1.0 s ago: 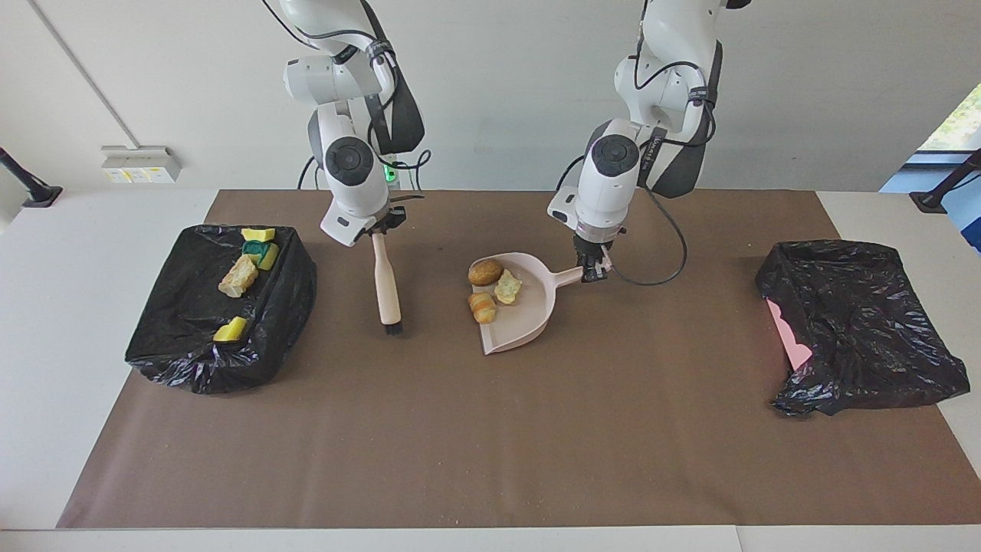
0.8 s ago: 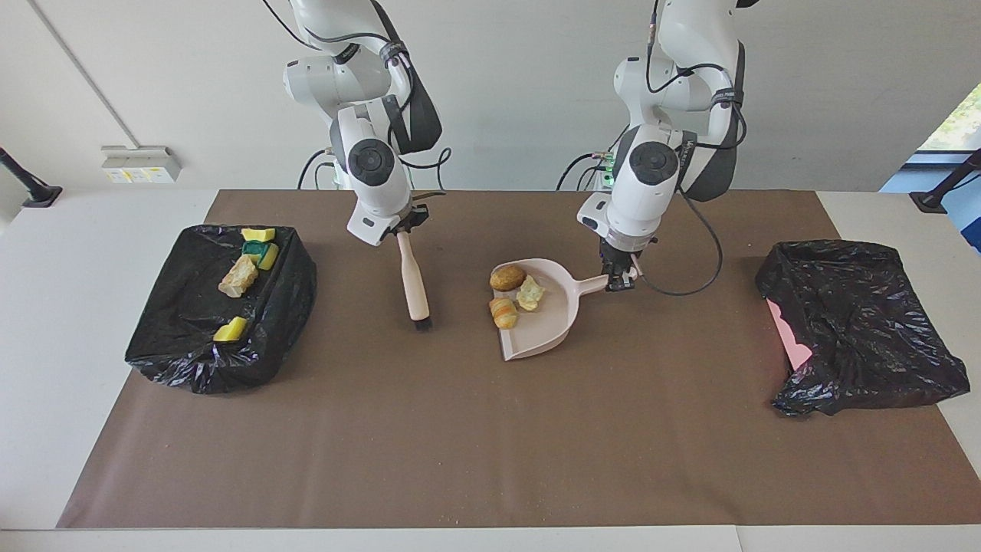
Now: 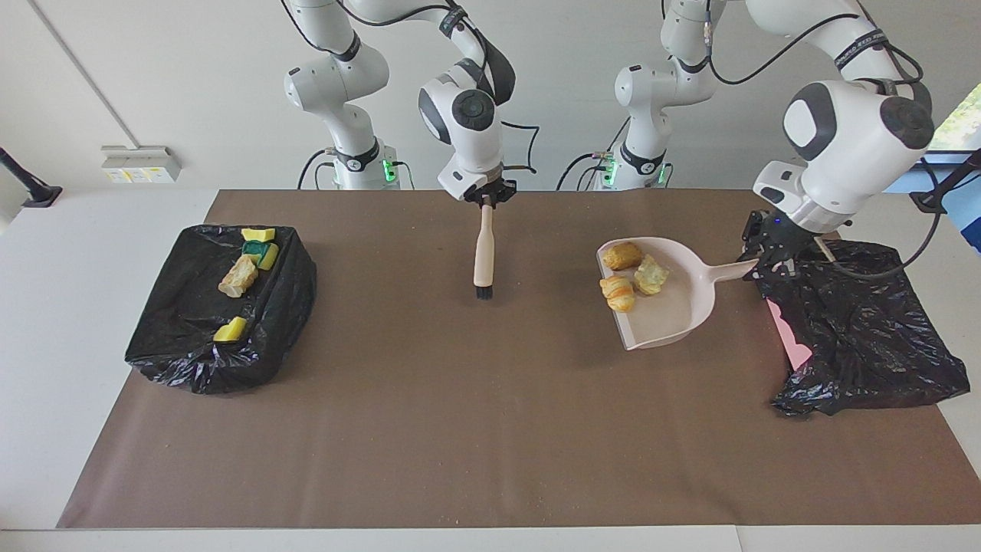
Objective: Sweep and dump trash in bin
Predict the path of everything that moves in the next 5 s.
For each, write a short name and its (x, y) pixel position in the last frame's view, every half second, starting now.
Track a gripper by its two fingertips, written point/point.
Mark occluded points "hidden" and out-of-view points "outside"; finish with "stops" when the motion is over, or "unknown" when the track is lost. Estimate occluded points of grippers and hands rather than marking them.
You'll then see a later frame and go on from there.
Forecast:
wooden-handled brush: (484, 251) (486, 241) (486, 236) stops
pink dustpan: (661, 290) (770, 273) (871, 256) (894, 257) (930, 262) (941, 269) (937, 281) (892, 305) (791, 331) (673, 352) (586, 377)
brown bread roll: (621, 256) (722, 241) (817, 228) (842, 231) (870, 241) (840, 258) (809, 270) (809, 270) hidden (809, 270) (809, 270)
small golden croissant: (618, 293) (732, 279) (843, 265) (857, 269) (864, 283) (848, 298) (844, 299) (842, 299) hidden (842, 299) (842, 299)
pale yellow food piece: (650, 276) (756, 258) (854, 241) (879, 241) (904, 249) (884, 268) (866, 277) (860, 274) hidden (860, 274) (860, 274)
robot's left gripper: (744, 264)/(751, 278) (855, 242)/(865, 255) (929, 206)/(943, 217) outside outside outside outside (976, 217)/outside (818, 244)/(837, 252) (677, 258)/(694, 263) (584, 298)/(600, 301)
robot's right gripper: (482, 206)/(493, 206) (481, 193)/(491, 193) (480, 197)/(490, 197) (474, 198)/(509, 196) (432, 227)/(473, 227) (360, 229)/(407, 232) (306, 194)/(359, 199) (214, 156)/(270, 163) (218, 172)/(272, 177) (268, 172)/(321, 174) (234, 177)/(288, 182)

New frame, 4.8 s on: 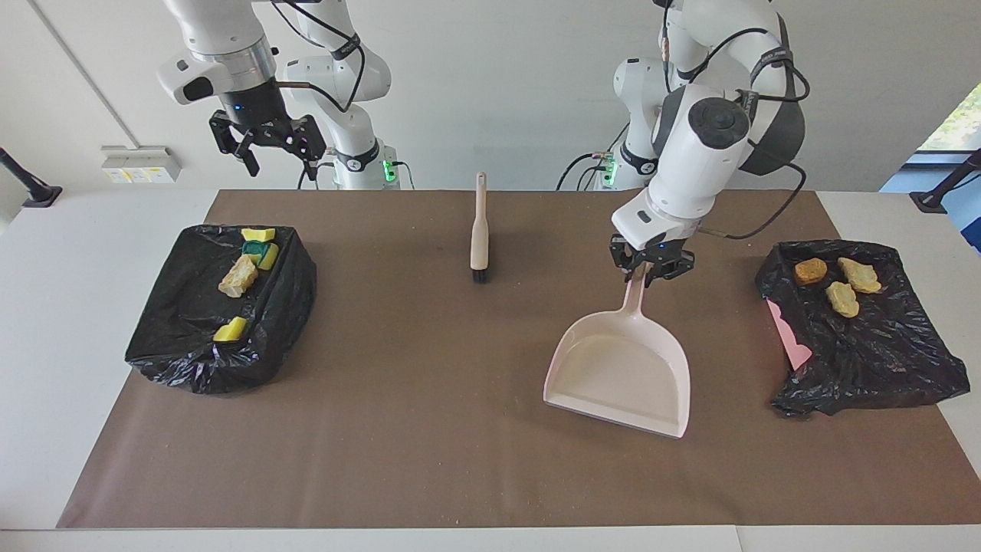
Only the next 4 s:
pink dustpan: (619, 368) (541, 389) (506, 397) (489, 405) stops
robot's left gripper: (625, 281)/(641, 285) (545, 305)/(560, 308) (496, 310)/(511, 312) (482, 326)/(497, 327) (484, 328)/(506, 329) (554, 295)/(602, 296) (675, 204)/(729, 206) (710, 147)/(763, 146) (733, 149)/(785, 151)
robot's right gripper: (257, 173)/(311, 177) (228, 181)/(281, 187) (222, 181)/(277, 188) stops

